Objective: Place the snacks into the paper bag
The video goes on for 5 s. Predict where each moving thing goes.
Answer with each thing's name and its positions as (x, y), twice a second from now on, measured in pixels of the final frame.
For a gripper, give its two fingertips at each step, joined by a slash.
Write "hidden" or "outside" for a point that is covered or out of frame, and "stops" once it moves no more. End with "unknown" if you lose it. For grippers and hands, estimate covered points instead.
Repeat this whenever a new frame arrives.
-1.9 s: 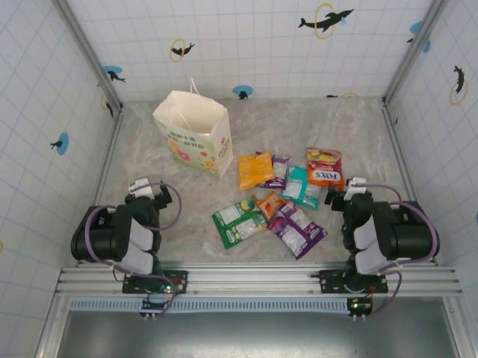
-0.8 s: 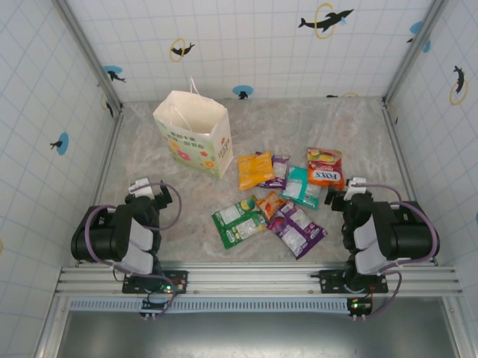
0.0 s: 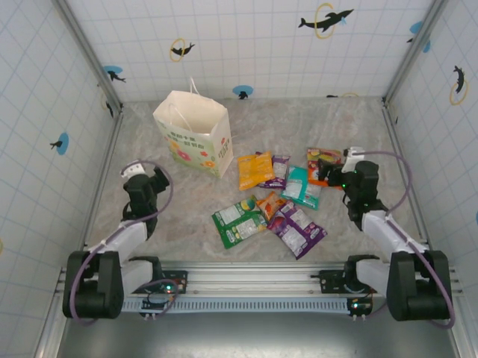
cream floral paper bag: (196, 134) (196, 134) (196, 134) (195, 135) (192, 136) (190, 136) (186, 137) (184, 137) stops
robot's left gripper: (136, 177)/(157, 167) (153, 169)/(168, 157) (158, 150)/(171, 137) (162, 139)/(174, 125) (167, 136)/(178, 122) (169, 128)/(180, 114) (156, 132)/(171, 118) (145, 136)/(160, 124) (150, 134)/(164, 124) (153, 130)/(164, 124) (153, 125)/(158, 122)
robot's right gripper: (319, 159)/(344, 160) (272, 155)/(292, 149) (246, 137)/(263, 128) (230, 136)/(243, 123) (219, 140)/(228, 123) (210, 162)/(216, 145) (209, 173)/(217, 154) (207, 165)/(218, 147) (201, 170)/(212, 151) (195, 180)/(205, 160) (194, 180)/(204, 161)

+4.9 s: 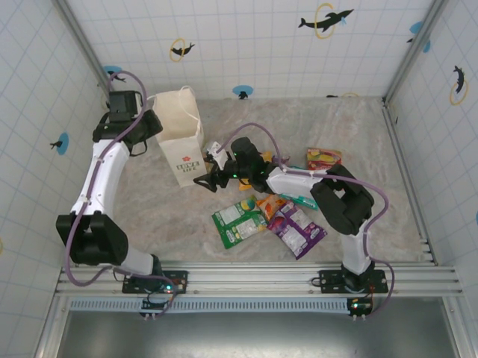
cream floral paper bag: (181, 137) (179, 134) (194, 148) (194, 151) (194, 155) stops
yellow snack packet: (255, 170) (255, 170) (255, 170) (254, 170) (252, 169) (252, 164) (256, 150) (241, 133) (212, 113) (190, 102) (190, 124)
robot's left gripper: (151, 126)/(159, 122) (156, 120)/(156, 120) (168, 130)/(168, 130) (172, 142)/(172, 142) (172, 141)/(172, 141) (173, 141)/(173, 141) (172, 141)/(172, 141) (169, 142)/(169, 142) (169, 141)/(169, 141) (169, 140)/(169, 140) (166, 139)/(173, 137)
robot's right gripper: (194, 180)/(204, 161) (200, 178)/(212, 161) (237, 166)/(255, 156) (267, 166)/(280, 169) (263, 163)/(272, 167) (263, 164)/(265, 165) (268, 148)/(268, 148) (249, 118)/(250, 118) (211, 87)/(212, 87) (204, 103)/(204, 103) (202, 119)/(202, 119)

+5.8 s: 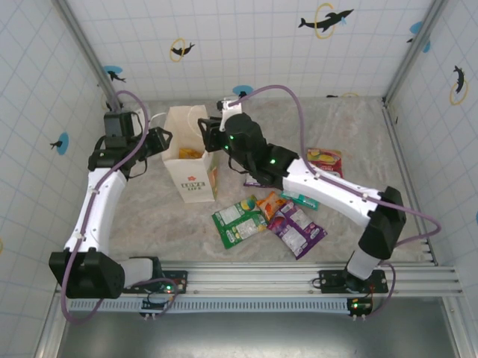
orange Fox's candy packet: (325, 168) (325, 168) (325, 168) (325, 168) (325, 168) (325, 166) (326, 161) (325, 154) (316, 137) (286, 113) (235, 87)
robot's left gripper: (163, 138)/(171, 135) (157, 142)/(167, 138) (158, 150)/(168, 145) (158, 151)/(168, 146) (158, 152)/(168, 147) (158, 151)/(168, 146) (157, 151)/(167, 146) (157, 151)/(166, 146) (157, 151)/(167, 146) (159, 148)/(168, 143) (162, 143)/(167, 140)
robot's right gripper: (200, 121)/(211, 119) (257, 148)/(270, 148) (318, 178)/(327, 186) (329, 178)/(332, 189) (326, 177)/(327, 188) (326, 172)/(327, 183) (327, 170)/(327, 173) (330, 158)/(330, 158) (318, 129)/(318, 129) (283, 109)/(283, 109) (229, 81)/(229, 80)

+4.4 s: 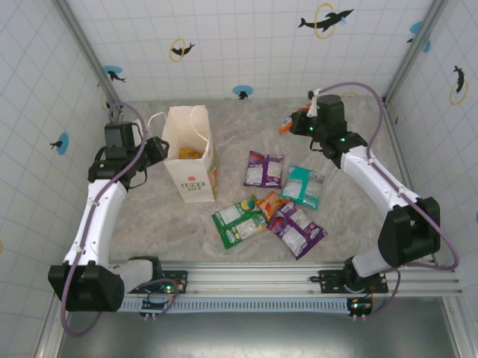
orange Fox's candy packet: (296, 119) (246, 87) (193, 87) (178, 103) (186, 112) (184, 141) (185, 156) stops
robot's right gripper: (292, 115)/(293, 115) (242, 83)/(242, 83) (190, 81)/(190, 81) (174, 97)/(174, 97) (181, 108)/(181, 108) (180, 116)/(182, 113) (182, 116)/(190, 109) (251, 141)/(261, 138) (308, 171)/(316, 177) (310, 196)/(317, 204) (310, 197)/(316, 205)

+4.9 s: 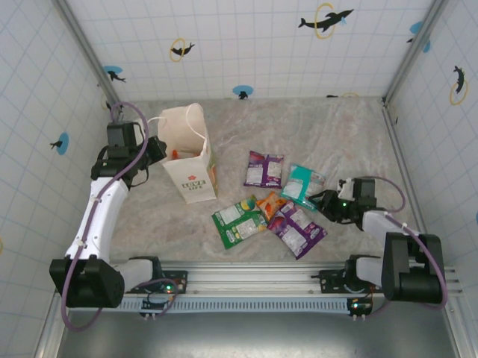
teal snack packet: (303, 186) (303, 186) (303, 186) (302, 170) (301, 154) (272, 137) (225, 119) (178, 102) (182, 112) (195, 146) (195, 146)
robot's right gripper: (309, 198)/(315, 206) (311, 202)/(317, 210) (307, 198)/(311, 206) (309, 197)/(309, 198) (310, 174)/(311, 174) (289, 141)/(291, 140) (235, 125)/(237, 124) (196, 123)/(198, 121) (195, 129)/(197, 128) (190, 130)/(201, 124) (216, 123)/(227, 118)

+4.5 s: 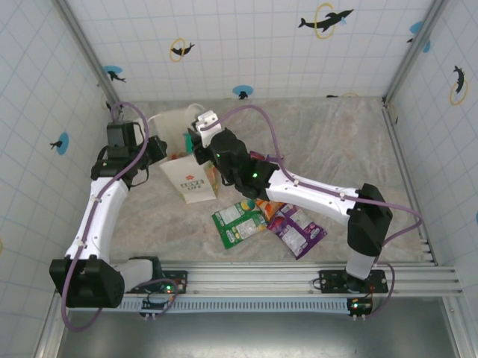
purple snack packet: (264, 170) (264, 170) (264, 170) (264, 170) (264, 170) (263, 169) (261, 167) (259, 161) (256, 142) (253, 122) (243, 103)
robot's right gripper: (190, 130)/(201, 124) (217, 123)/(228, 118) (273, 156)/(282, 158) (277, 177)/(285, 185) (275, 182)/(283, 191) (270, 174)/(277, 182) (268, 171)/(273, 177) (272, 174)/(272, 174) (274, 155)/(274, 155) (263, 134)/(264, 134) (246, 110)/(246, 110)

